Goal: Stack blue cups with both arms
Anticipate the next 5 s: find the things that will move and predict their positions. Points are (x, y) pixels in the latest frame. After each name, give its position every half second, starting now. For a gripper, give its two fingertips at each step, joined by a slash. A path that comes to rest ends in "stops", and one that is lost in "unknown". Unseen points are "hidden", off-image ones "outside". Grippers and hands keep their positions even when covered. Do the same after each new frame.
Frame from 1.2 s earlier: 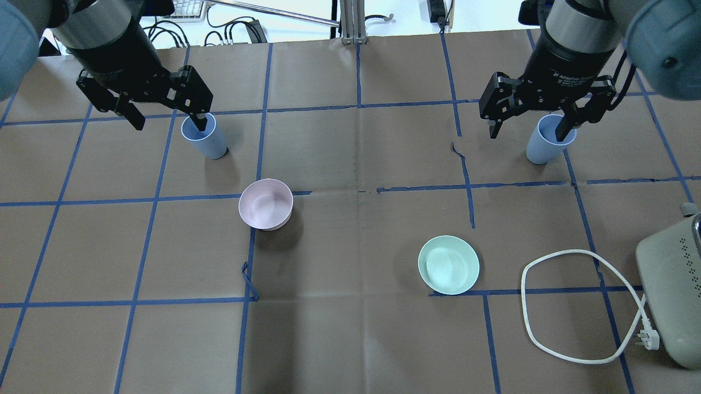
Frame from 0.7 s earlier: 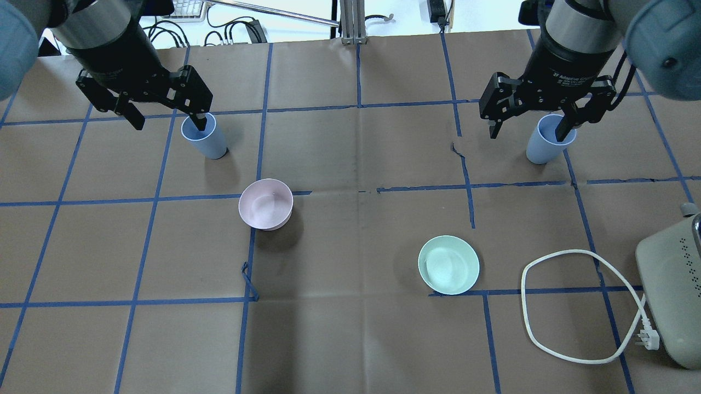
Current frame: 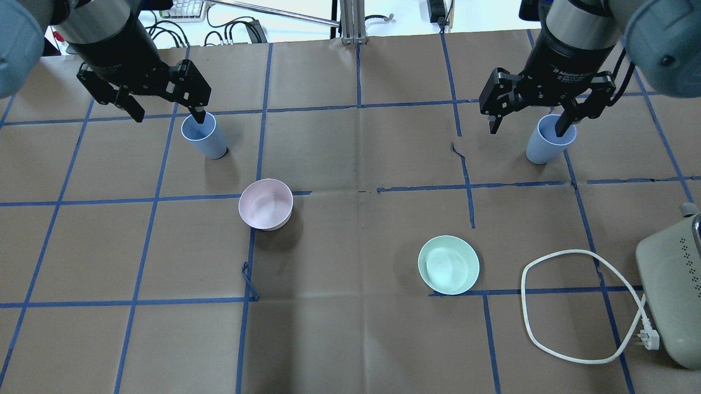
blue cup: (205, 135) (205, 135) (205, 135) (205, 135) (207, 135) (214, 129) (253, 119) (322, 119) (348, 126) stops
blue cup: (550, 139) (550, 139) (550, 139) (550, 139) (550, 139) (552, 138) (562, 123) (578, 99) (580, 99) (579, 100) (556, 97)
robot's left gripper: (151, 120)/(206, 120) (170, 100)/(217, 100) (193, 116)/(233, 115) (205, 127)/(241, 126) (218, 134)/(238, 133) (227, 126)/(229, 126) (264, 110)/(266, 110) (340, 112)/(342, 111) (359, 120)/(363, 120) (354, 123)/(385, 121) (333, 112)/(375, 108)
robot's right gripper: (496, 128)/(555, 131) (543, 103)/(598, 105) (587, 87)/(636, 84) (570, 111)/(612, 108) (559, 132)/(599, 130) (566, 137)/(583, 136) (583, 114)/(585, 114) (606, 88)/(609, 88) (608, 90)/(610, 90) (607, 90)/(610, 90) (593, 88)/(596, 88)

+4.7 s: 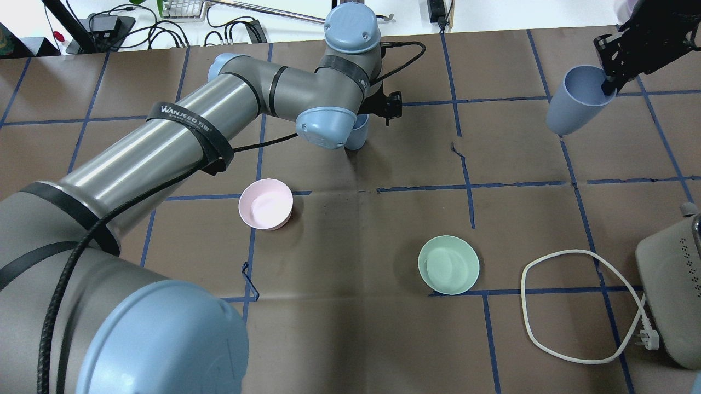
blue cup: (579, 100) (538, 95) (475, 94) (410, 93) (354, 90) (345, 97) (347, 106) (349, 110) stops
robot's left gripper: (348, 117)/(387, 113) (311, 109)/(356, 104) (243, 111)/(295, 109) (186, 141)/(240, 137) (176, 142)/(232, 138) stops
robot's right gripper: (606, 89)/(608, 89) (573, 87)/(575, 87) (503, 87)/(506, 87) (422, 94)/(424, 94) (369, 86)/(371, 87) (366, 89)/(368, 90) (366, 100)/(368, 100) (359, 83)/(381, 87) (397, 64)/(446, 69) (472, 103)/(529, 105) (491, 123)/(551, 127)

